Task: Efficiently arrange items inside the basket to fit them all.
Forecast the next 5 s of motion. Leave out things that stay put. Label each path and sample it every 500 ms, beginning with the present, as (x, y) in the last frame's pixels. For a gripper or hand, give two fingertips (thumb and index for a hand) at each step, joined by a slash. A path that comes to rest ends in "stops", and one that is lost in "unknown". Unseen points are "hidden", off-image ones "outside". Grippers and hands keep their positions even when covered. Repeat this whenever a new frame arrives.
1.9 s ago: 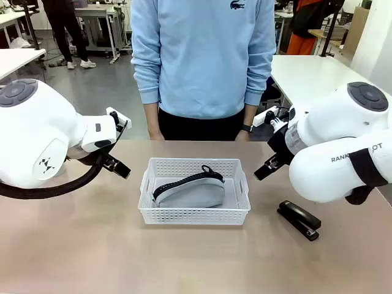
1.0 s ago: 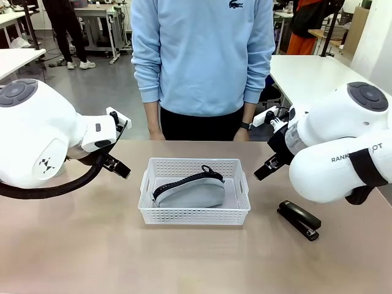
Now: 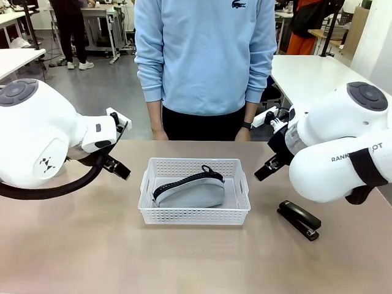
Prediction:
gray pencil case with black zipper: (189, 190) (189, 190) (189, 190) (189, 190) (189, 190) (201, 174) (221, 182) (225, 185) stops
hand on the left: (168, 145)/(164, 155) (168, 144)/(164, 154) (168, 144)/(165, 154) (170, 162)/(158, 174) (172, 181)/(151, 194) (201, 172)/(186, 189) (230, 182)/(226, 195) (234, 186)/(229, 203) (188, 139)/(184, 148) (155, 145)/(152, 157) (148, 146)/(146, 158)
hand on the right: (235, 146)/(238, 157) (235, 146)/(238, 157) (236, 146)/(239, 157) (220, 156)/(225, 170) (205, 167)/(211, 183) (204, 143)/(216, 158) (216, 156)/(229, 162) (220, 160)/(232, 173) (225, 129)/(229, 138) (236, 146)/(239, 157) (225, 145)/(228, 156)
robot's left gripper: (127, 176)/(106, 163) (118, 178)/(100, 172) (20, 126)/(16, 136) outside stops
robot's right gripper: (278, 161)/(258, 175) (297, 174)/(273, 179) (384, 152)/(375, 128) outside outside outside outside (375, 137)/(347, 125) (374, 140)/(345, 131) (367, 138)/(339, 130) (340, 136)/(313, 132)

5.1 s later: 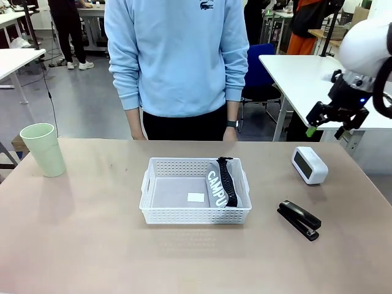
white digital clock: (309, 165) (309, 165) (309, 165) (309, 165) (309, 165) (309, 165) (310, 165) (311, 165) (338, 138) (369, 138) (369, 139)
hand on the left: (147, 146)/(145, 159) (149, 146)/(146, 158) (158, 145)/(155, 156) (170, 144)/(166, 155) (169, 144)/(166, 155) (170, 144)/(167, 155) stops
hand on the right: (223, 145)/(226, 156) (223, 145)/(226, 156) (226, 145)/(229, 156) (234, 145)/(237, 156) stops
robot's right gripper: (337, 138)/(310, 134) (328, 151)/(303, 149) (326, 157)/(300, 155) (324, 165)/(299, 164) (322, 170)/(297, 168) (313, 171)/(304, 171) (309, 170)/(309, 170) (318, 170)/(304, 169) (343, 143)/(327, 142) (377, 143)/(355, 141) (376, 144)/(354, 142)

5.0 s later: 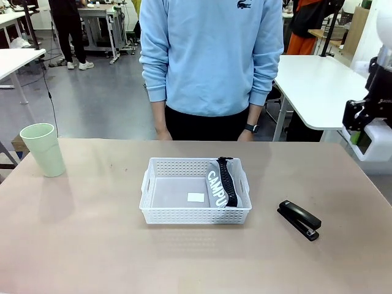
white digital clock: (369, 139) (333, 130) (275, 125) (238, 142) (202, 159) (187, 167) (194, 171) (186, 188) stops
robot's right gripper: (376, 144)/(354, 142) (345, 132)/(323, 132) (256, 123)/(237, 127) (193, 161)/(173, 165) (192, 171)/(172, 172) (198, 168)/(180, 174) (199, 165)/(187, 173) (191, 191)/(179, 198) (190, 192)/(178, 199) (194, 191)/(175, 202) (195, 188)/(174, 200)

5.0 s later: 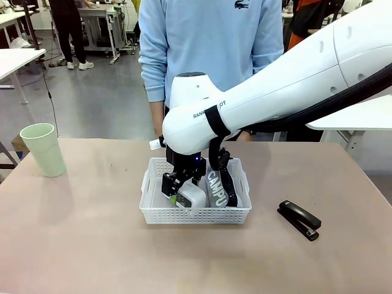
white digital clock: (185, 191) (185, 191) (185, 191) (185, 191) (185, 191) (186, 192) (183, 198) (182, 204) stops
hand on the left: (170, 143)/(167, 154) (170, 143)/(167, 154) (170, 143)/(167, 154) (173, 140)/(170, 150) (177, 137)/(173, 145) (178, 165)/(170, 177) (170, 186)/(166, 200) (168, 190)/(165, 204) (169, 157)/(164, 166) (162, 146)/(158, 156) (155, 143)/(152, 156)
hand on the right: (236, 148)/(239, 159) (236, 148)/(239, 159) (236, 148)/(239, 159) (223, 139)/(224, 150) (207, 129)/(205, 139) (192, 180)/(199, 187) (194, 200)/(203, 203) (194, 201)/(205, 201) (203, 154)/(207, 158) (215, 144)/(217, 152) (225, 145)/(228, 156)
robot's right gripper: (195, 188)/(174, 200) (195, 185)/(173, 197) (222, 158)/(195, 160) (294, 150)/(287, 125) (370, 169)/(385, 136) (366, 170)/(380, 138) (368, 170)/(383, 137) (368, 170)/(383, 137) (346, 156)/(334, 126) (331, 176)/(291, 161) (369, 171)/(328, 180)

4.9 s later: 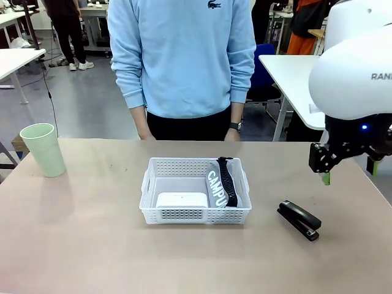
hand on the left: (156, 143)/(153, 156) (154, 144)/(151, 156) (153, 144)/(150, 156) (160, 145)/(156, 156) (169, 144)/(165, 155) (173, 145)/(170, 156) (174, 145)/(170, 156) stops
hand on the right: (224, 145)/(227, 156) (226, 145)/(229, 156) (228, 146)/(231, 157) (231, 147)/(234, 158) (236, 147)/(239, 158) (240, 148)/(243, 159) stops
robot's right gripper: (372, 175)/(329, 182) (368, 172)/(327, 181) (354, 166)/(314, 174) (325, 199)/(290, 202) (308, 209)/(276, 211) (312, 213)/(280, 215) (313, 212)/(283, 217) (308, 203)/(284, 216) (310, 207)/(287, 220) (308, 212)/(292, 223) (304, 216)/(296, 222)

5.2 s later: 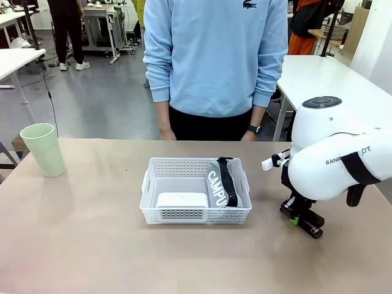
black stapler: (303, 218) (323, 202) (346, 179) (345, 161) (334, 145) (221, 105) (170, 150) (173, 159) (177, 168) (180, 176) (179, 185)
robot's right gripper: (304, 216)/(296, 222) (315, 211)/(306, 217) (352, 169)/(339, 175) (351, 171)/(338, 177) (329, 139)/(318, 147) (223, 104)/(219, 113) (167, 148)/(168, 157) (185, 145)/(186, 153) (180, 153)/(181, 162) (178, 177)/(177, 186) (177, 187)/(174, 195)

